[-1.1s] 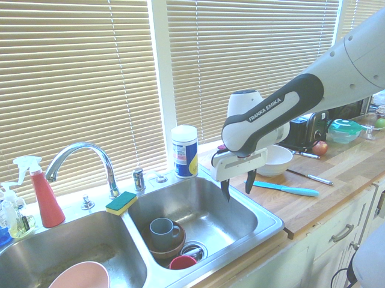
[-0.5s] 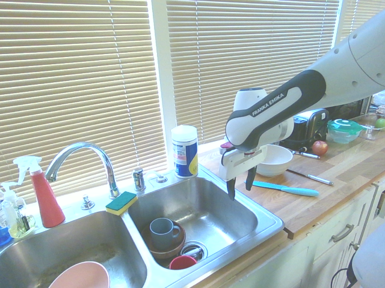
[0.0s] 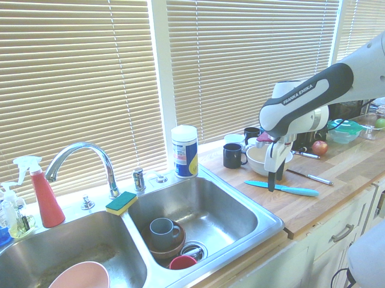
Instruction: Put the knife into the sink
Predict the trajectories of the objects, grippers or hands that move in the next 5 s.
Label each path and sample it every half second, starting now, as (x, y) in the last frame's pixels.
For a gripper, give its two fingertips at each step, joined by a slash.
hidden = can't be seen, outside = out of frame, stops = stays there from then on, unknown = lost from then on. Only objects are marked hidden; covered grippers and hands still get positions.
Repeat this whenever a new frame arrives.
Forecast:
blue knife: (283, 188) (283, 188) (283, 188) (283, 188) (283, 188) (283, 188) (283, 188) (284, 189) (282, 188) (270, 176) (240, 171)
robot gripper: (271, 191)/(279, 180) (290, 196)/(295, 183) (293, 196)/(298, 184) (291, 197)/(297, 185) (285, 197)/(291, 186) (287, 195)/(291, 187) (289, 193)/(292, 189) (290, 195)/(292, 190) (288, 193)/(290, 189) (273, 180)/(276, 177) (241, 176)/(245, 172)

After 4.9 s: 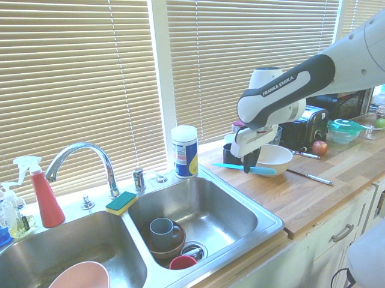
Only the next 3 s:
blue knife: (245, 169) (208, 187) (196, 213) (203, 231) (202, 241) (201, 243) (200, 245)
robot gripper: (247, 173)/(250, 170) (208, 193)/(214, 189) (193, 217)/(199, 212) (199, 234)/(206, 229) (199, 245)/(206, 241) (198, 249)/(206, 245) (197, 253)/(206, 249)

